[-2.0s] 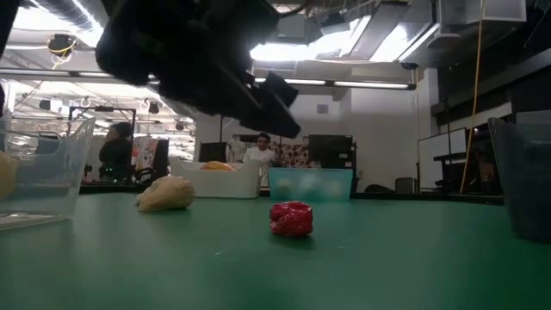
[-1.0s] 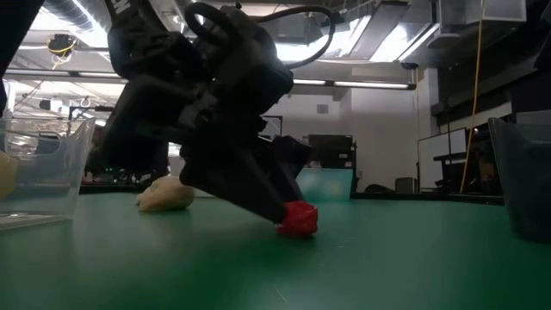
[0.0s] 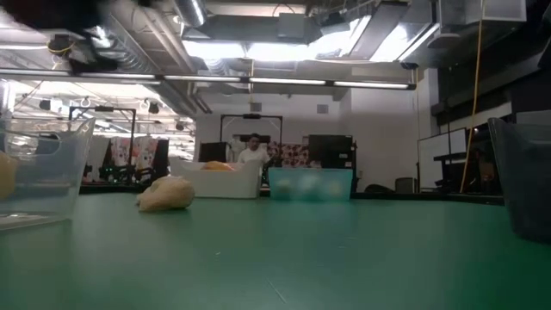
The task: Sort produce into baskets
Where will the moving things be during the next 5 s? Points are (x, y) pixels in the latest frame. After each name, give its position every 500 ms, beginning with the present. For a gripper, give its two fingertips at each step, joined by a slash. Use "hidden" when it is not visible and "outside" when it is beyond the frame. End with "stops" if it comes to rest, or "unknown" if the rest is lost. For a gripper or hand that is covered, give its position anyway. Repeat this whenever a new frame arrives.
garlic bulb: (164, 191) (164, 191) (164, 191) (164, 191) (164, 191) (164, 191) (164, 191) (164, 191) (160, 191) (189, 161) (265, 90)
robot's left gripper: (51, 28)/(39, 8) outside outside outside outside outside (176, 102)/(180, 99) (171, 167)/(165, 168) (162, 199)/(154, 200) (173, 188)/(171, 186) (266, 91)/(270, 85)
robot's right gripper: outside outside outside outside outside outside outside outside outside outside outside/(540, 45)

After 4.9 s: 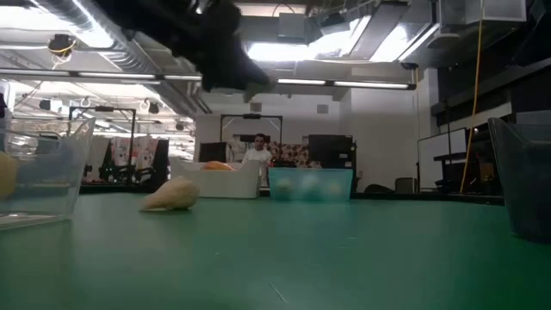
garlic bulb: (259, 84) (302, 129) (300, 156) hidden hidden hidden hidden hidden hidden hidden hidden
robot's left gripper: (260, 94)/(263, 88) (304, 128)/(311, 125) (300, 151)/(310, 149) (282, 157)/(291, 151) (222, 150)/(220, 150) (197, 175)/(199, 173) (175, 205)/(179, 206) (199, 188)/(203, 186) (269, 95)/(275, 91) (295, 125)/(302, 121) (293, 152)/(307, 145)

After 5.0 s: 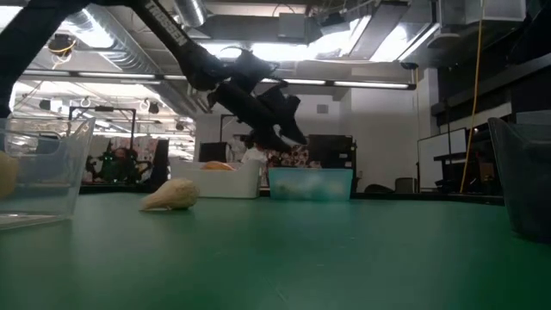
garlic bulb: (173, 195) (173, 195) (173, 195) (104, 191) (95, 192) (95, 192) (95, 192) (100, 192) (104, 192) (102, 183) (186, 144)
clear plastic basket: (41, 172) (41, 172) (41, 172) (41, 172) (41, 172) (41, 172) (41, 172) (45, 169) (51, 168) (53, 174) (54, 176)
yellow potato: (7, 175) (7, 175) (7, 175) (7, 175) (7, 175) (7, 175) (7, 175) (10, 172) (18, 171) (22, 176) (23, 177)
robot's left gripper: (293, 152)/(307, 145) (272, 121)/(280, 114) (201, 156)/(216, 156) (170, 184)/(184, 186) (169, 155)/(166, 158) (115, 139)/(72, 134) (124, 165)/(71, 165) (117, 203)/(61, 203) (116, 205)/(91, 205) (105, 198)/(78, 197) (164, 166)/(145, 166)
robot's right gripper: outside/(532, 44) outside/(531, 44) outside/(537, 65) outside/(536, 57) outside/(537, 59) outside/(528, 56) outside/(529, 56) stops

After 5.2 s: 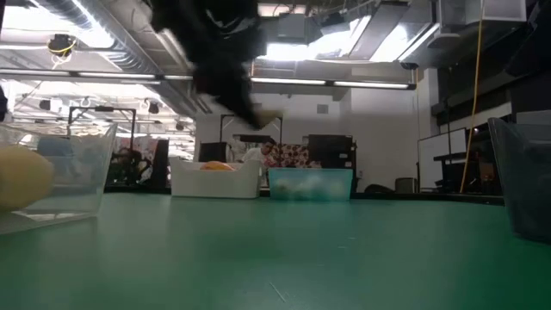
garlic bulb: (263, 118) (295, 120) (295, 149) (297, 177) stops
robot's left gripper: (248, 136)/(243, 137) (295, 123)/(302, 121) (293, 155)/(302, 153) (291, 158)/(307, 153) (311, 116)/(328, 98) outside outside outside outside outside (98, 10)/outside
robot's right gripper: outside/(529, 57) (549, 3)/(520, 59) (549, 7)/(520, 61) (549, 7)/(520, 61) (540, 7)/(514, 59) outside outside outside outside outside outside/(492, 15)

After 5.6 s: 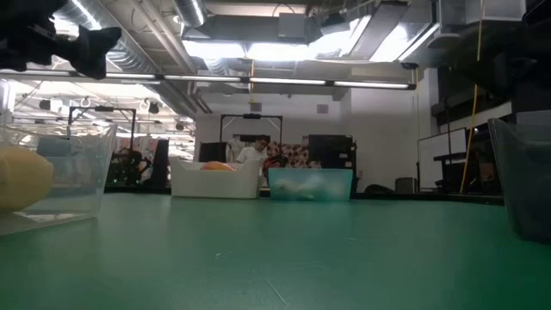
robot's left gripper: (116, 30)/outside (133, 55)/(91, 29) (140, 63)/(102, 40) stops
robot's right gripper: (500, 31)/(465, 62) (482, 40)/(452, 65) (465, 56)/(438, 78) (467, 59)/(439, 79) (467, 60)/(439, 80) (467, 59)/(439, 79) (466, 55)/(439, 76) stops

